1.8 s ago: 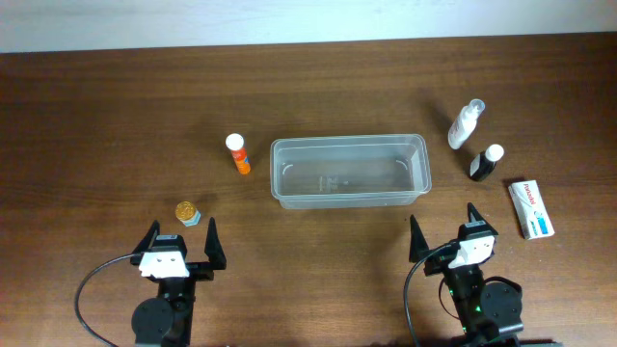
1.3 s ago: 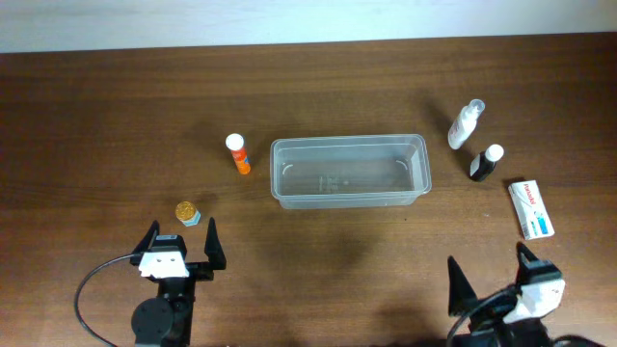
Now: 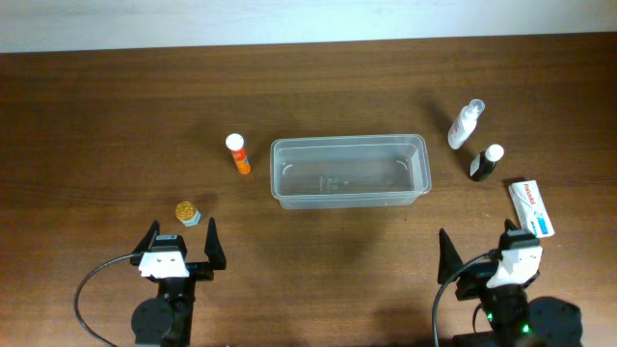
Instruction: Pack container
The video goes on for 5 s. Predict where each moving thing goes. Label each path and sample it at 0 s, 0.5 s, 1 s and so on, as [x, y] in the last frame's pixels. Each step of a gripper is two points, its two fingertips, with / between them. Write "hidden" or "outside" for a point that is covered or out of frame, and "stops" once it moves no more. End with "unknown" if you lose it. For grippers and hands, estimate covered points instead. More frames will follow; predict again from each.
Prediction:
robot's right gripper: [442, 229]/[497, 222] [464, 185]/[527, 182] [501, 170]/[559, 178] [497, 175]/[548, 187] [478, 169]/[521, 180] [479, 156]/[522, 162] [470, 156]/[508, 159] [472, 154]/[502, 155] [481, 153]/[495, 153] [483, 154]/[492, 154] [496, 140]/[506, 141]

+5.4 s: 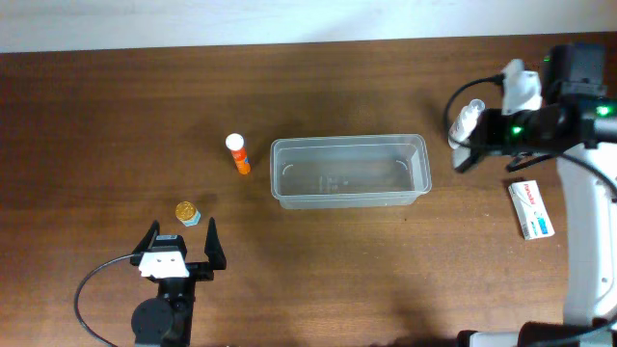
dark bottle with white cap: [473, 152] [407, 157] [392, 157] [400, 161] [404, 164] stops
robot's right gripper: [465, 138]/[475, 138] [396, 140]/[406, 138] [383, 144]/[392, 143] [392, 140]/[401, 139] [397, 153]/[406, 153] [396, 146]/[405, 146] [394, 148]/[407, 148] [398, 125]/[419, 125] [478, 82]/[517, 88] [461, 100]/[496, 103] [451, 115]/[483, 118]

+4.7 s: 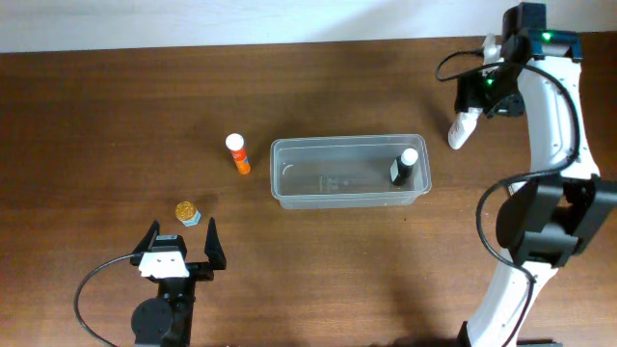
white spray bottle: [466, 124] [466, 124] [466, 124] [466, 124] [472, 105] [459, 84] [410, 107] [382, 141] [389, 152] [390, 154] [386, 156]
robot's right gripper: [455, 108]/[489, 111] [450, 119]/[479, 121] [455, 120]/[472, 121] [458, 120]/[469, 121] [467, 109]/[478, 110] [460, 83]/[470, 84] [407, 106]/[419, 104] [374, 148]/[384, 146] [381, 155]/[391, 154] [385, 150]/[395, 150] [380, 157]/[390, 156]

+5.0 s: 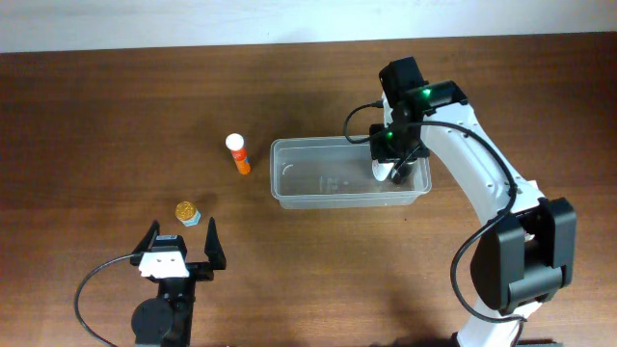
robot's right gripper: [380, 157]/[390, 156] [376, 155]/[391, 155] [387, 125]/[405, 124] [496, 125]/[523, 128] [578, 168]/[603, 185] [559, 181]/[566, 233] [545, 177]/[575, 218] [531, 184]/[577, 206] [511, 212]/[557, 220] [511, 213]/[556, 218] [509, 211]/[546, 214]

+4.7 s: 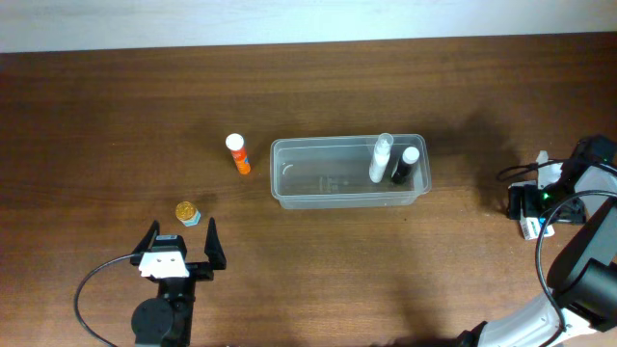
white Panadol box: [531, 209] [531, 207] [530, 204] [529, 172] [493, 135] [425, 132] [370, 142] [354, 147] [347, 157] [341, 162] [334, 166]
robot's right gripper: [509, 213]/[553, 216] [514, 210]/[538, 212] [518, 207]/[532, 209] [528, 161]/[540, 167] [476, 125]/[485, 131] [397, 137]/[408, 137] [352, 146]/[363, 138] [341, 158]/[349, 148] [339, 167]/[345, 156] [331, 167]/[335, 156] [328, 176]/[332, 164]

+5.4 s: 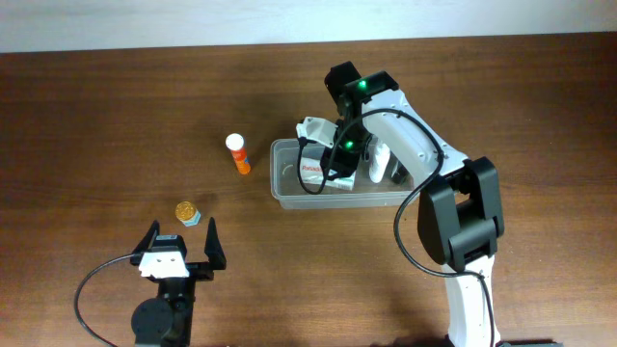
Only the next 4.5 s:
robot's left gripper: [159, 222]/[210, 219] [159, 222]/[210, 219] [159, 222]/[210, 219] [159, 222]/[210, 219] [159, 222]/[210, 219] [159, 222]/[210, 219] [159, 222]/[210, 219] [169, 219]/[220, 221] [156, 216]/[210, 215] [166, 201]/[215, 200]
robot's right gripper: [326, 178]/[332, 161] [318, 156]/[332, 136] [348, 86]/[392, 68] [485, 59]/[539, 68] [513, 110]/[564, 130] [521, 113]/[572, 134] stops

